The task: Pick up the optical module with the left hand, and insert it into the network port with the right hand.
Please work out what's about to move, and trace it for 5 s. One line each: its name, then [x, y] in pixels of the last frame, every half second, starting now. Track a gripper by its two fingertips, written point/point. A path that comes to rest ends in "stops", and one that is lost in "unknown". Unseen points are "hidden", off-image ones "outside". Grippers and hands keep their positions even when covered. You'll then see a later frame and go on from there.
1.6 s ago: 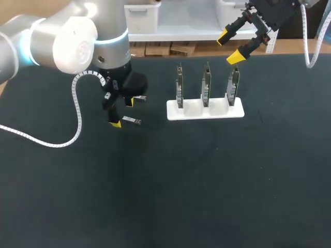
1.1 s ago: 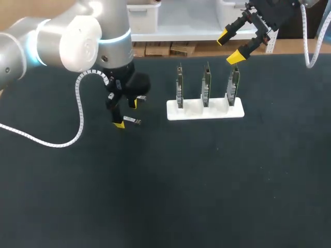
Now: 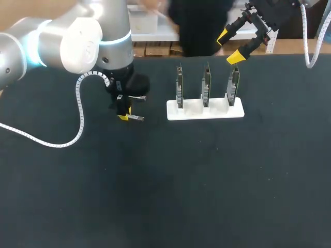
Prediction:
silver optical module: [135, 117] [139, 98] [144, 79] [142, 79] [142, 79] [145, 72] [152, 50] [154, 41] [158, 30] [166, 12] [176, 14]
robot's left gripper: [127, 116]/[126, 119] [133, 96]/[132, 99] [137, 81]/[136, 84] [134, 81]/[134, 84] [134, 81]/[134, 85] [138, 84]/[139, 88] [145, 56]/[146, 60] [146, 42]/[147, 46] [147, 41]/[148, 46] [154, 10]/[156, 14] [171, 15]/[173, 19]

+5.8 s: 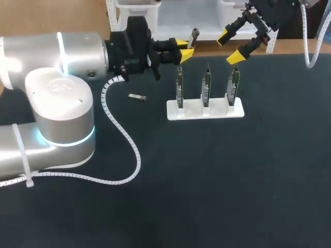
silver optical module: [193, 39] [198, 37] [204, 36] [203, 37] [201, 43] [203, 45] [218, 46] [214, 50] [213, 47] stops
robot's left gripper: [189, 46]/[191, 50] [197, 45]/[198, 49] [202, 42]/[203, 46] [202, 42]/[203, 45] [200, 52]/[202, 55] [202, 55]/[203, 58] [219, 54]/[220, 57] [213, 59]/[213, 62] [211, 57]/[212, 59] stops

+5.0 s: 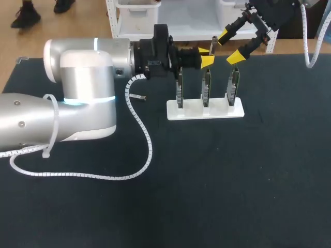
robot's right gripper: [228, 61]/[219, 43] [228, 61]/[219, 43] [228, 61]/[219, 43] [228, 61]/[219, 43] [232, 48]/[223, 30] [227, 45]/[213, 26] [219, 46]/[207, 27] [221, 47]/[211, 29] [219, 49]/[208, 31] [217, 48]/[206, 30] [216, 47]/[206, 29]

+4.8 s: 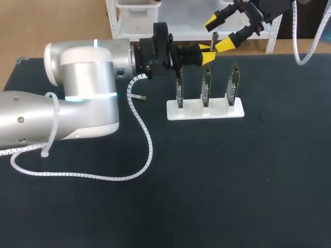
silver optical module: [214, 43] [214, 43] [213, 43] [213, 44] [214, 44] [214, 44] [214, 44] [215, 47] [213, 54] [211, 61] [209, 62]
robot's left gripper: [212, 51]/[213, 54] [212, 51]/[213, 54] [213, 51]/[214, 54] [211, 48]/[215, 58] [208, 43]/[216, 64] [199, 48]/[205, 65] [185, 51]/[192, 69] [183, 48]/[190, 66] stops
robot's right gripper: [216, 48]/[206, 29] [214, 45]/[207, 31] [211, 39]/[210, 36] [211, 39]/[210, 37] [211, 39]/[210, 37] [211, 39]/[210, 36] [211, 39]/[210, 36] [211, 39]/[210, 37] [211, 49]/[209, 46] [209, 59]/[208, 56] [206, 58]/[205, 55]

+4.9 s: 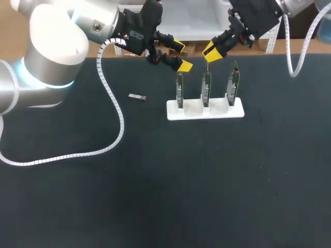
robot's right gripper: [206, 58]/[205, 56] [207, 57]/[206, 54] [206, 58]/[205, 56] [207, 61]/[206, 58] [206, 57]/[205, 55] [206, 58]/[205, 55] [207, 58]/[206, 55] [208, 52]/[207, 49] [206, 57]/[205, 54] stops

